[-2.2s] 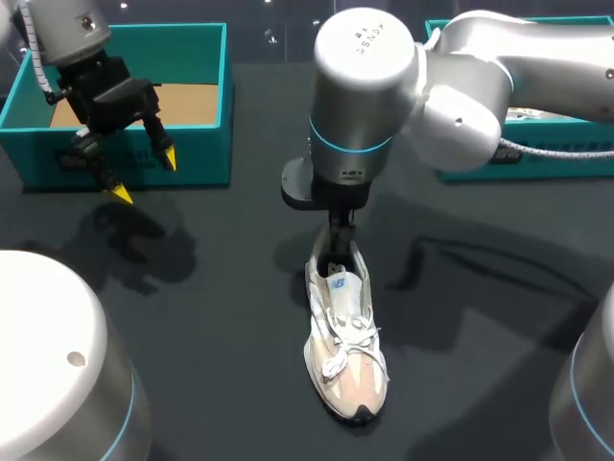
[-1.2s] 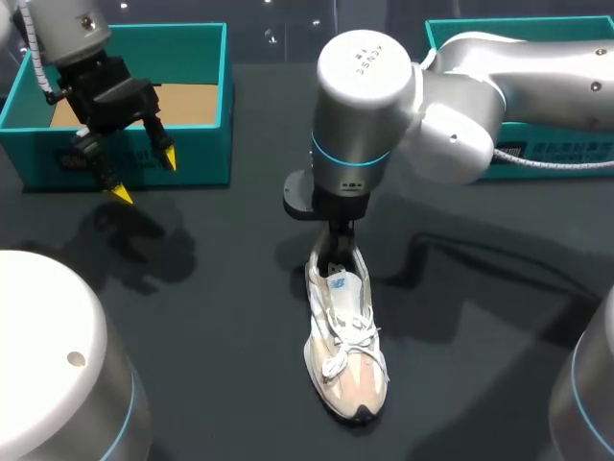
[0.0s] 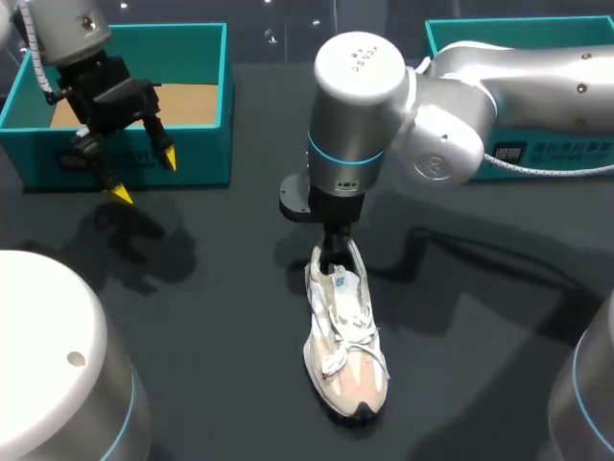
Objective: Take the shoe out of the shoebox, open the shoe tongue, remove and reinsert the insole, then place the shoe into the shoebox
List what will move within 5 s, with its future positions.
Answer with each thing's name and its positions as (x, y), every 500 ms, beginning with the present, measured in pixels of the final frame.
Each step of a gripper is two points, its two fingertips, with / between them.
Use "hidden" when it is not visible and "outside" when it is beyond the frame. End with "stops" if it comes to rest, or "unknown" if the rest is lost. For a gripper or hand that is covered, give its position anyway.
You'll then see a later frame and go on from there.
white and beige sneaker: (346, 329) (353, 309) (360, 288) (376, 260) (439, 197) (489, 146) (512, 113) (562, 43) (585, 24) (601, 17) (579, 17)
robot's right gripper: (330, 251)/(329, 242) (330, 240)/(330, 232) (349, 193)/(349, 185) (357, 184)/(356, 175) (418, 113)/(416, 104) (457, 71)/(454, 62) (485, 20)/(482, 12) outside outside outside outside

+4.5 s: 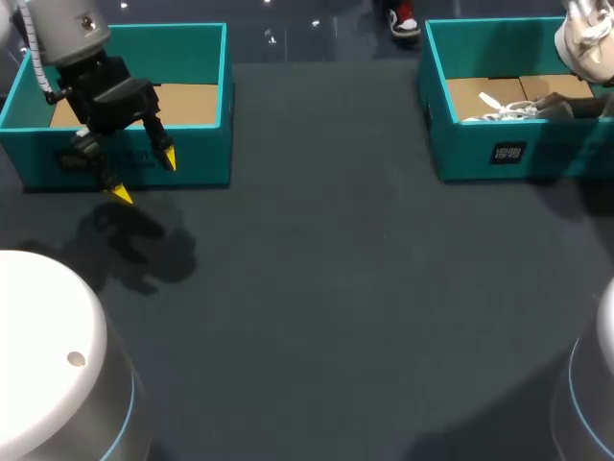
white and beige sneaker: (601, 17) (579, 17) (557, 17) (541, 18) (542, 21) (540, 23) (537, 36) (532, 48) (528, 51) (523, 57) (522, 63)
robot's right gripper: outside outside outside outside outside outside outside (610, 32)/outside (602, 37)/(611, 35) (593, 45)/(602, 42) (589, 56)/(598, 54)

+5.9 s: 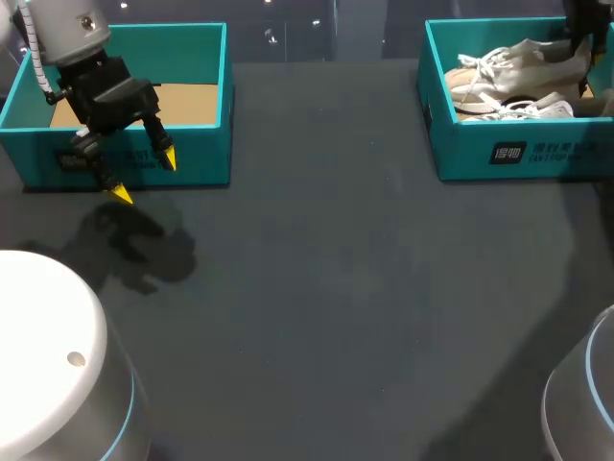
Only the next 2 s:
robot's right gripper: (584, 68)/(592, 66) (580, 72)/(588, 70) (578, 73)/(585, 72) (570, 76)/(589, 72) (562, 68)/(597, 62)

